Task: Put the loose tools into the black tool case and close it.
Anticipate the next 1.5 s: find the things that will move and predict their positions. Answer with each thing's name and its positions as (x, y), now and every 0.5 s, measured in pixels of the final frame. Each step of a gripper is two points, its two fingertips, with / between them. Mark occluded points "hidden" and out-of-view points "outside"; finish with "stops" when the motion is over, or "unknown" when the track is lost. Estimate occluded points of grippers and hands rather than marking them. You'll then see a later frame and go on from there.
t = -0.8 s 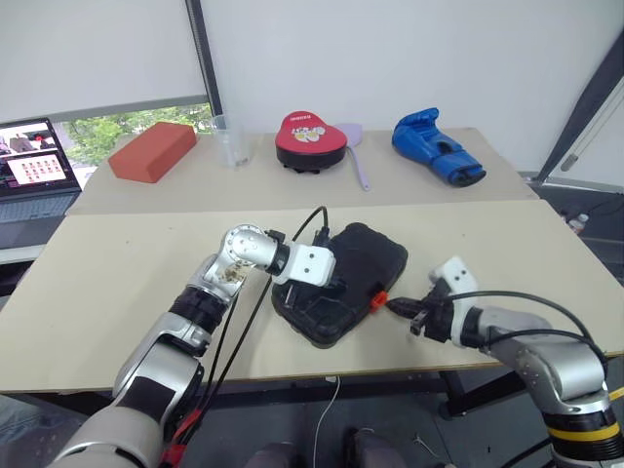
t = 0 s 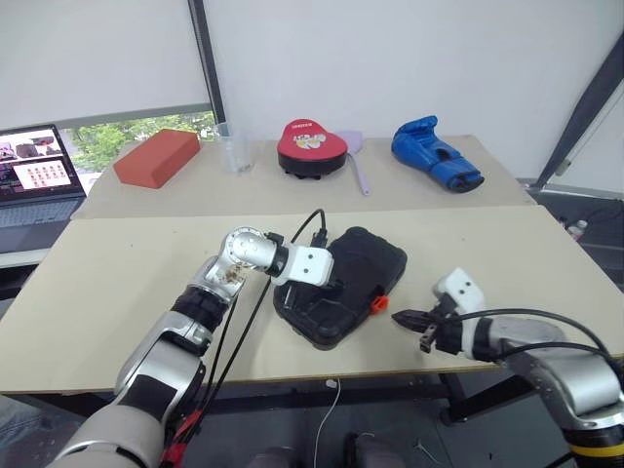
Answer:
black tool case with orange latch: (339, 287) (335, 283) (328, 282) (324, 282)
left gripper: (344, 284)/(340, 291) (340, 279)/(336, 285) (326, 274)/(323, 282) (245, 257)/(252, 285)
right gripper: (392, 315)/(392, 318) (376, 302)/(376, 305) (380, 289)/(378, 294) (442, 261)/(428, 291)

